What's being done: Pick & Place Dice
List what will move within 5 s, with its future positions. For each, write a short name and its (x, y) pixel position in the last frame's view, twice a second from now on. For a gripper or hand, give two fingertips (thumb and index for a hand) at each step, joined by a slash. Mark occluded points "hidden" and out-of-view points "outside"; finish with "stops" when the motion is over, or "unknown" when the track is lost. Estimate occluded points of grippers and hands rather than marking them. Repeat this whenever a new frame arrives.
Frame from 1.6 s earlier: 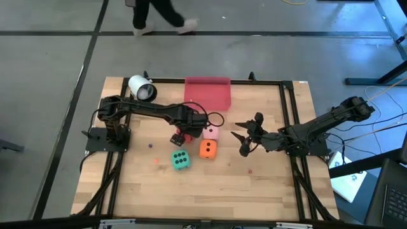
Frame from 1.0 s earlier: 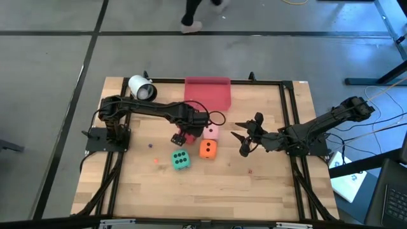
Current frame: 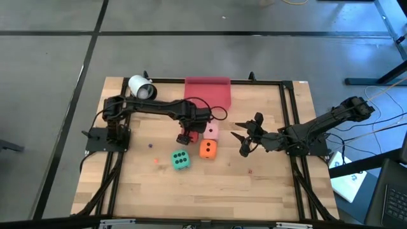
red die: (189, 135) (190, 134) (190, 133) (191, 132) (192, 130) (193, 119) (195, 109) (195, 96) (195, 83) (196, 85) (196, 90)
robot's left gripper: (193, 123)/(188, 137) (192, 123)/(189, 136) (191, 124)/(189, 134) (191, 125)/(191, 129) (191, 124)/(191, 127) (189, 117)/(190, 121) (191, 101)/(192, 105) (191, 83)/(192, 87) (190, 78)/(191, 81) (195, 79)/(195, 83) (196, 84)/(196, 87)

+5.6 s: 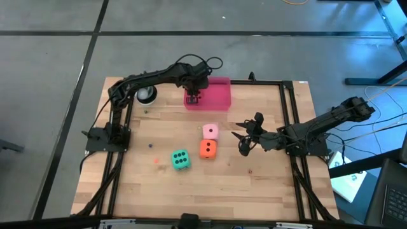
robot's left gripper: (195, 87)/(196, 90) (195, 90)/(196, 93) (195, 89)/(196, 93) (195, 87)/(196, 95) (200, 83)/(200, 91) (195, 86)/(196, 94) (196, 99)/(197, 107) (191, 121)/(190, 130) (179, 135)/(180, 143) (181, 143)/(182, 151) (184, 143)/(185, 151)
robot's right gripper: (232, 132)/(236, 124) (232, 133)/(236, 125) (232, 133)/(236, 125) (231, 134)/(235, 126) (231, 134)/(235, 126) (230, 134)/(234, 126) (227, 137)/(231, 128) (225, 139)/(227, 131) stops

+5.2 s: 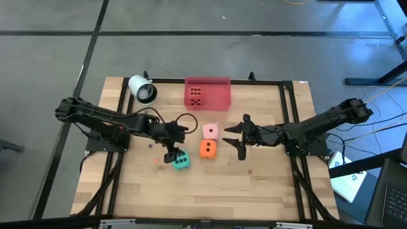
robot's left gripper: (184, 144)/(184, 153) (182, 144)/(183, 159) (178, 147)/(181, 161) (179, 149)/(183, 162) (182, 153)/(186, 167) (182, 158)/(187, 173) (181, 157)/(183, 173) (181, 157)/(181, 172) (179, 160)/(180, 173) (180, 157)/(181, 167) (182, 156)/(182, 162)

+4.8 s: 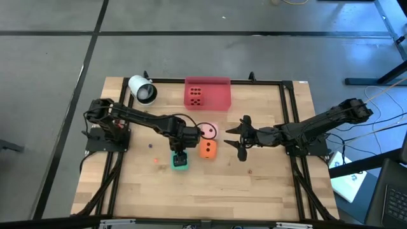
green die: (179, 161) (180, 162) (181, 162) (182, 157) (189, 137) (196, 102) (212, 84) (212, 81) (212, 85) (211, 88) (210, 91)
robot's left gripper: (182, 155)/(182, 163) (182, 157)/(182, 162) (182, 159)/(182, 161) (184, 153)/(184, 155) (190, 134)/(190, 135) (197, 98)/(197, 99) (212, 83)/(212, 84) (214, 78)/(214, 80) (214, 82)/(214, 83) (214, 85)/(214, 86) (213, 87)/(213, 88)

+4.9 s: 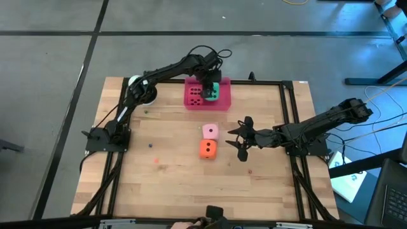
green die: (211, 91) (209, 90) (210, 92) (211, 96) stops
robot's left gripper: (214, 88)/(214, 89) (212, 85)/(212, 88) (212, 84)/(212, 90) (215, 82)/(215, 88) (217, 77)/(217, 83) (214, 79)/(215, 82) (214, 82)/(214, 82) (210, 88)/(210, 88) (210, 92)/(210, 92) (210, 82)/(210, 84) (204, 100)/(204, 103)

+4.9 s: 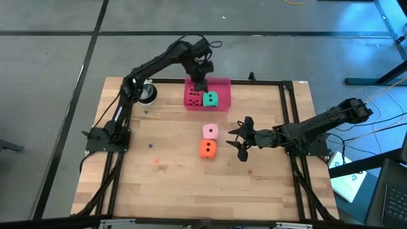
hand on the left: outside outside outside outside outside outside outside outside (98, 37)/(100, 41) (54, 46)/(55, 51) (2, 54)/(0, 61)
robot's left gripper: (207, 91)/(208, 95) (205, 133)/(203, 136) (213, 109)/(213, 115) (208, 97)/(207, 102) (199, 103)/(199, 106) (197, 119)/(196, 121) (199, 122)/(199, 124) (200, 119)/(199, 124) (202, 118)/(202, 127) (204, 117)/(202, 127) (204, 132)/(198, 145)

